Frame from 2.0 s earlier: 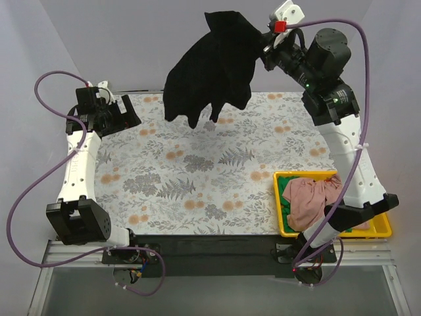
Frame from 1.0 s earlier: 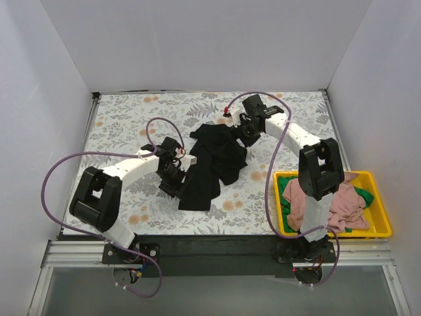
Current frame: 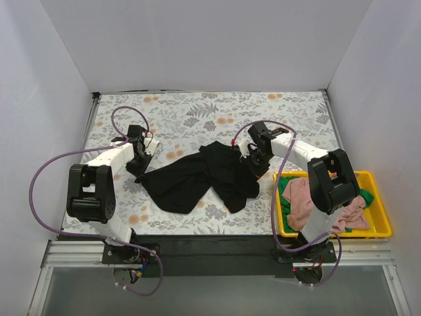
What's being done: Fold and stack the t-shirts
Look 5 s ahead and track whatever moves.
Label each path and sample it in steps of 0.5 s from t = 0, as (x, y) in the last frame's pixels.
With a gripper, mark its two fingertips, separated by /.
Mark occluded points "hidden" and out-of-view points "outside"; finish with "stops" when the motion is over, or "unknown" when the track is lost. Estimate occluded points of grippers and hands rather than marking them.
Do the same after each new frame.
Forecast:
black t-shirt: (204, 178) (204, 178) (204, 178) (204, 178) (204, 176) (202, 167) (190, 168) (181, 138) (180, 159) (180, 162) (180, 163)
robot's left gripper: (139, 177)/(140, 178) (138, 167)/(147, 169) (138, 177)/(148, 179) (138, 179)/(148, 181) (140, 173)/(141, 173) (133, 156)/(135, 156) (116, 143)/(117, 143) (97, 97)/(99, 97) (119, 114)/(120, 115) (129, 118)/(130, 118) (131, 122)/(132, 122)
robot's right gripper: (252, 182)/(252, 182) (234, 135)/(241, 128) (217, 145)/(225, 139) (217, 146)/(223, 142) (226, 134)/(226, 134) (241, 107)/(241, 107) (267, 152)/(267, 152) (266, 129)/(267, 127) (264, 143)/(270, 139) (232, 188)/(236, 182) (224, 205)/(226, 192)

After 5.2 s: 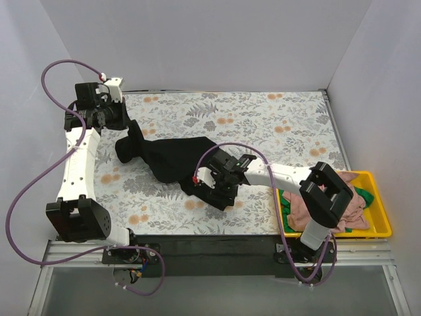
black t-shirt: (180, 163) (179, 162) (179, 158) (193, 135) (194, 124) (176, 89) (173, 41) (182, 107) (184, 133) (184, 148) (184, 148)
robot's left gripper: (131, 122)/(132, 122) (131, 127)/(133, 127) (122, 128)/(123, 128) (99, 106)/(100, 106) (82, 90)/(84, 91) (83, 39)/(85, 39) (59, 16)/(61, 16) (114, 122)/(115, 123) (108, 161)/(109, 162) (103, 173)/(111, 184) (124, 177)/(131, 182)
robot's right gripper: (223, 205)/(225, 192) (220, 205)/(221, 198) (231, 160)/(231, 160) (258, 84)/(258, 84) (278, 59)/(278, 59) (262, 9)/(262, 9) outside (247, 119)/(247, 119) (244, 174)/(244, 174) (242, 191)/(241, 174) (243, 181)/(245, 176)

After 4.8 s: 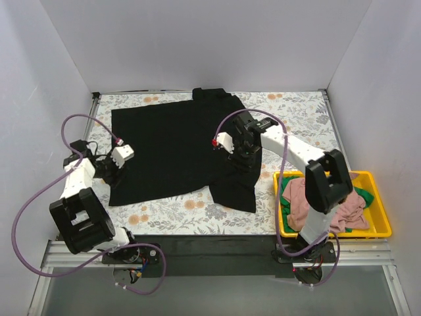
black t-shirt: (184, 148) (184, 148) (187, 158) (191, 166) (191, 169) (191, 175) stops
robot's left gripper: (120, 172)/(127, 180) (122, 179)/(127, 182) (119, 184)/(122, 185) (120, 162)/(124, 163) (124, 164)/(127, 164) (121, 176)/(125, 176) (117, 119)/(127, 119) (125, 114)/(136, 114) (127, 114)/(138, 116) (129, 106)/(139, 111) (132, 108)/(139, 113)
robot's right gripper: (239, 174)/(242, 165) (244, 189)/(246, 183) (238, 200)/(240, 195) (249, 161)/(251, 158) (248, 144)/(250, 140) (249, 165)/(253, 158) (249, 112)/(257, 106) (244, 116)/(251, 113) (240, 118)/(246, 116) (239, 117)/(239, 117) (239, 115)/(239, 115)

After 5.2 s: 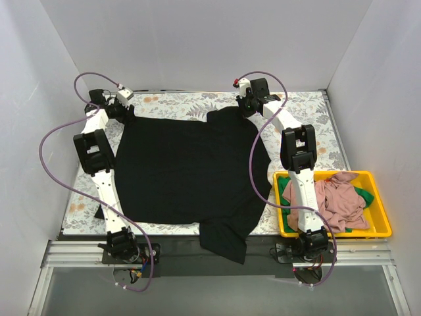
robot's left gripper: (130, 113)/(137, 119) (133, 117)/(135, 119) (134, 114)/(134, 115) (129, 119)/(130, 120) (122, 124)/(123, 125) (120, 137)/(121, 138) (122, 148)/(123, 149) (120, 145)/(120, 146) (120, 151)/(120, 152) stops
robot's right gripper: (239, 114)/(239, 114) (240, 112)/(240, 112) (241, 104)/(241, 104) (242, 100)/(242, 100) (244, 112)/(244, 112) (246, 129)/(246, 129) (246, 143)/(246, 143) (246, 138)/(246, 138) (247, 147)/(247, 147) (245, 148)/(245, 148) (244, 157)/(244, 157)

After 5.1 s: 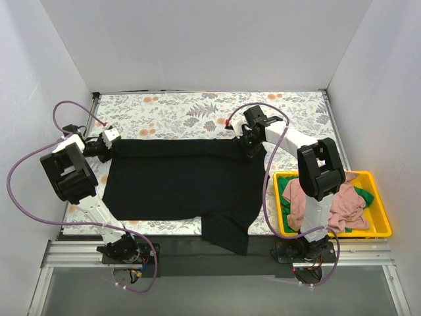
black t-shirt: (189, 183) (189, 183) (189, 183) (189, 183) (189, 183) (189, 183) (189, 183) (189, 183) (190, 180) (190, 166) (187, 157)
robot's left gripper: (118, 150)/(120, 153) (147, 124)/(153, 133) (207, 139)/(213, 142) (212, 140)/(217, 142) (217, 141)/(218, 141) (216, 145)/(216, 145) (209, 165)/(210, 166) (182, 152)/(184, 154) (136, 149)/(140, 149) (130, 140)/(133, 139) (123, 125)/(137, 125)
robot's right gripper: (244, 157)/(244, 157) (248, 141)/(253, 138) (245, 149)/(250, 148) (244, 149)/(247, 148) (244, 149)/(244, 149) (245, 159)/(245, 159) (244, 173)/(246, 170) (241, 152)/(244, 148) (248, 153)/(252, 150) (245, 132)/(250, 127) (241, 126)/(252, 110)

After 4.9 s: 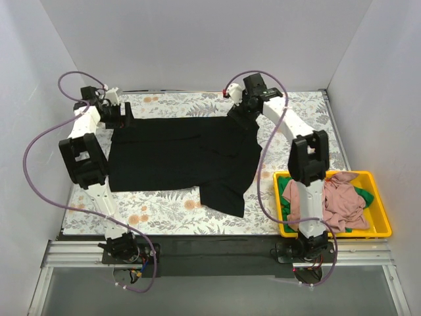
black t-shirt: (187, 157) (187, 157) (187, 157) (187, 157) (188, 158) (188, 158) (188, 159) (188, 159) (189, 151) (187, 144) (186, 143)
robot's left gripper: (124, 127)/(138, 126) (111, 158)/(122, 159) (113, 172)/(125, 175) (108, 174)/(120, 178) (104, 180)/(109, 188) (105, 186)/(107, 193) (107, 191)/(108, 192) (109, 191)/(109, 192) (105, 167)/(106, 168) (107, 154)/(107, 155) (111, 147)/(112, 148)
robot's right gripper: (242, 126)/(253, 110) (252, 185)/(254, 174) (243, 196)/(247, 187) (243, 194)/(243, 194) (247, 192)/(247, 192) (249, 191)/(249, 191) (250, 191)/(250, 191) (253, 185)/(253, 185) (251, 161)/(251, 161) (246, 138)/(246, 138) (246, 135)/(246, 135)

